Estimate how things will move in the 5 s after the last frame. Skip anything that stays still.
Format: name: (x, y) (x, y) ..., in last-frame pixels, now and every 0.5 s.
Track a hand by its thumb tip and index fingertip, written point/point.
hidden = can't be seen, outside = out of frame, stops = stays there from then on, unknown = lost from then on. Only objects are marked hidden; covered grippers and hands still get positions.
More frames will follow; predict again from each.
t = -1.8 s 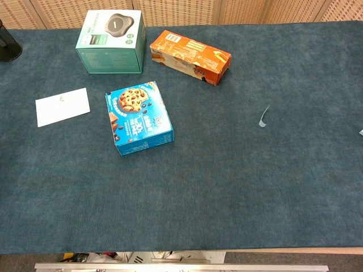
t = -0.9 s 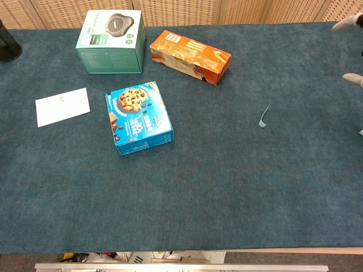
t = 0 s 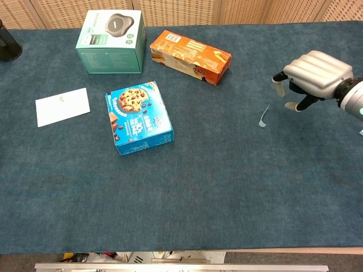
light blue sticky label strip: (263, 117) (263, 117) (263, 117) (263, 116) (259, 113) (232, 102) (187, 100) (159, 109) (152, 111) stops
right robot hand: (286, 105)/(282, 95) (271, 115)/(267, 107) (265, 120)/(261, 111) (264, 117)/(261, 112) (260, 113)/(258, 110) (233, 102)/(231, 100) (187, 101)/(185, 98) (160, 109)/(158, 107) (153, 109)/(151, 106) (156, 97)/(152, 89) (213, 68)/(208, 57)

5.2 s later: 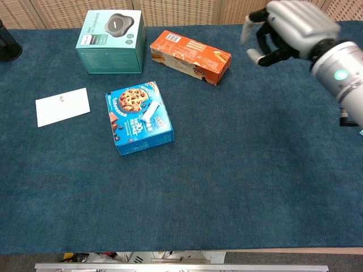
left robot hand: outside (30, 109)/(60, 79) (80, 123)/(114, 100) (105, 128)/(138, 110) (117, 130)/(148, 114) (118, 134)/(148, 119) (118, 136)/(147, 122) (116, 137)/(145, 123) (112, 135)/(142, 122) (111, 138)/(141, 125) (112, 138)/(142, 125)
right robot hand: (249, 52)/(244, 42) (331, 40)/(322, 33) (348, 52)/(339, 46) (356, 56)/(347, 50) (360, 58)/(352, 51) (362, 59)/(356, 52) outside outside outside outside outside

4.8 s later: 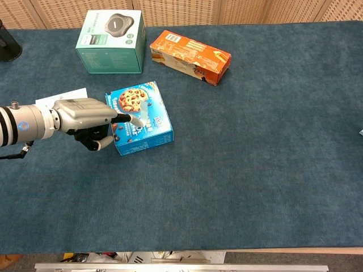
left robot hand: (112, 138)/(142, 125) (113, 138)/(143, 126) (116, 136)/(145, 124) (118, 133)/(147, 121) (118, 131)/(147, 120) (117, 132)/(145, 120) (114, 135)/(142, 124) (114, 137)/(143, 125) (117, 138)/(146, 126) (104, 123)/(133, 108) (57, 111)/(75, 78)

